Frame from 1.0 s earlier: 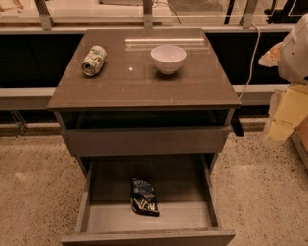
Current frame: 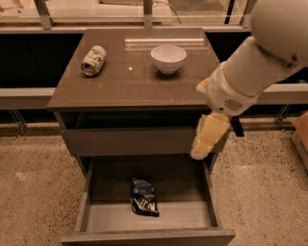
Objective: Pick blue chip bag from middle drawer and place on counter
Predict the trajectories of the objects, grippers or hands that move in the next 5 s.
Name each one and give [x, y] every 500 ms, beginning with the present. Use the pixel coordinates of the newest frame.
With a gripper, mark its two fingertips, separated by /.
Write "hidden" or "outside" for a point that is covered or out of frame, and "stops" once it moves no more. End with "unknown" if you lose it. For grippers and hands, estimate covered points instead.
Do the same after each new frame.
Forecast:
blue chip bag: [144, 197] [144, 197] [144, 197] [144, 197] [144, 197] [144, 197] [144, 197] [146, 201] [150, 204] [148, 203] [143, 194]
robot gripper: [196, 156]/[197, 88] [172, 180]/[175, 116] [164, 188]/[167, 125] [156, 198]/[157, 140] [149, 208]/[147, 154] [142, 217]/[140, 167] [138, 223]/[137, 175] [131, 214]/[131, 184] [128, 203]/[128, 194] [129, 196]/[129, 192] [130, 186]/[130, 183]

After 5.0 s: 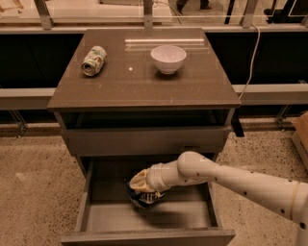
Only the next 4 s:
blue chip bag: [143, 194] [146, 174] [150, 154] [149, 132] [143, 105] [137, 77] [131, 71] [125, 76] [118, 81]
robot gripper: [130, 186]/[130, 183] [134, 165]/[133, 161] [138, 143]/[137, 139] [138, 118]/[137, 114] [130, 87]/[129, 83] [122, 56]/[121, 51] [119, 50]/[117, 36] [117, 58]/[115, 29] [116, 66]/[113, 22]

